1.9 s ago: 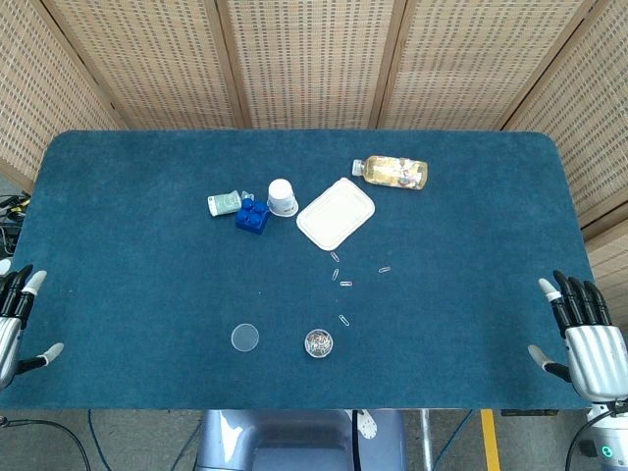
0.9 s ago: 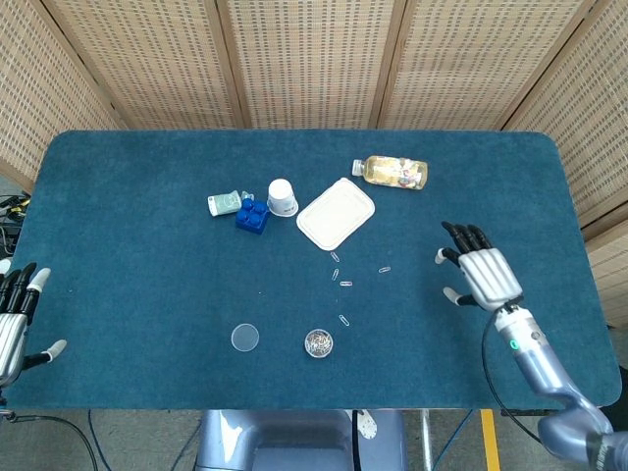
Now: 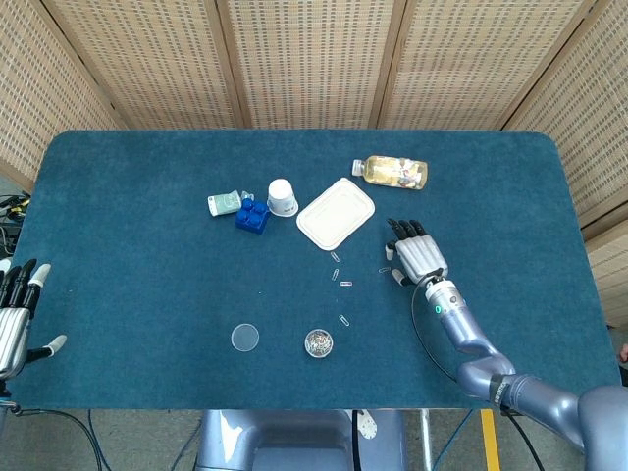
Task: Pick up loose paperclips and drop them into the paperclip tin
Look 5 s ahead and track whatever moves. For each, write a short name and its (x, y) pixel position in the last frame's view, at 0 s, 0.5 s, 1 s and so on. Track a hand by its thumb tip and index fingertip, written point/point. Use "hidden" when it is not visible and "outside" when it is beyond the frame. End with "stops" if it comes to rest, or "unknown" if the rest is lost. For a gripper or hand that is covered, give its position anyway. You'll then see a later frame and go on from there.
right robot hand: (394, 271)/(390, 259) (385, 272)/(381, 260) (384, 272)/(380, 262) (383, 272)/(380, 264) (383, 271)/(380, 266) (383, 269)/(380, 265) (384, 267)/(381, 262) (381, 267)/(378, 262) (356, 290)/(352, 286) (319, 331)/(315, 326) (308, 348)/(304, 343)

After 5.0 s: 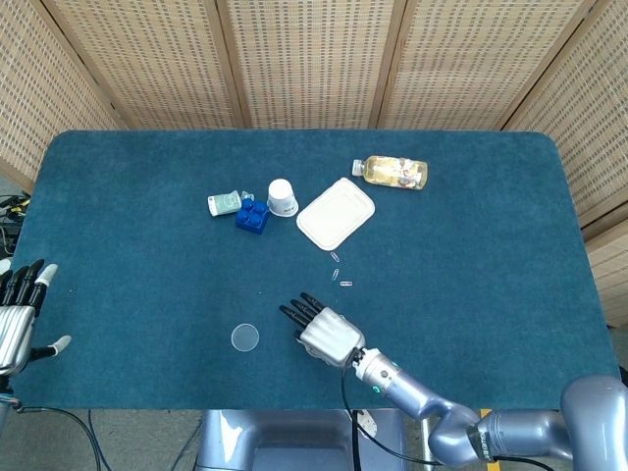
right robot hand: (308, 348)/(304, 343) (309, 347)/(304, 341) (309, 346)/(303, 339) (336, 312)/(330, 305) (347, 291)/(342, 284) (343, 285)/(341, 278) (341, 285)/(339, 278) (343, 287)/(340, 279) (344, 286)/(343, 280) stops

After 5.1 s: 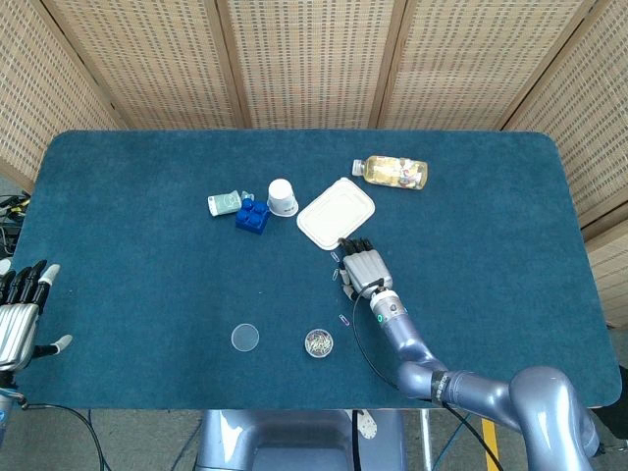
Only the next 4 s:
left robot hand: (71, 337)/(58, 266) (71, 338)/(59, 266) (73, 339)/(61, 267) (72, 339)/(60, 268) (73, 340)/(62, 268) (74, 340)/(62, 269) (72, 340)/(61, 269) (68, 339)/(52, 267) (58, 342)/(38, 269)
right robot hand: (346, 287)/(346, 283) (348, 286)/(348, 282) (336, 298)/(336, 293) (322, 325)/(321, 320) (314, 341)/(311, 336) (312, 344)/(305, 337) (313, 342)/(303, 332) (378, 309)/(353, 264) (470, 317)/(451, 258)

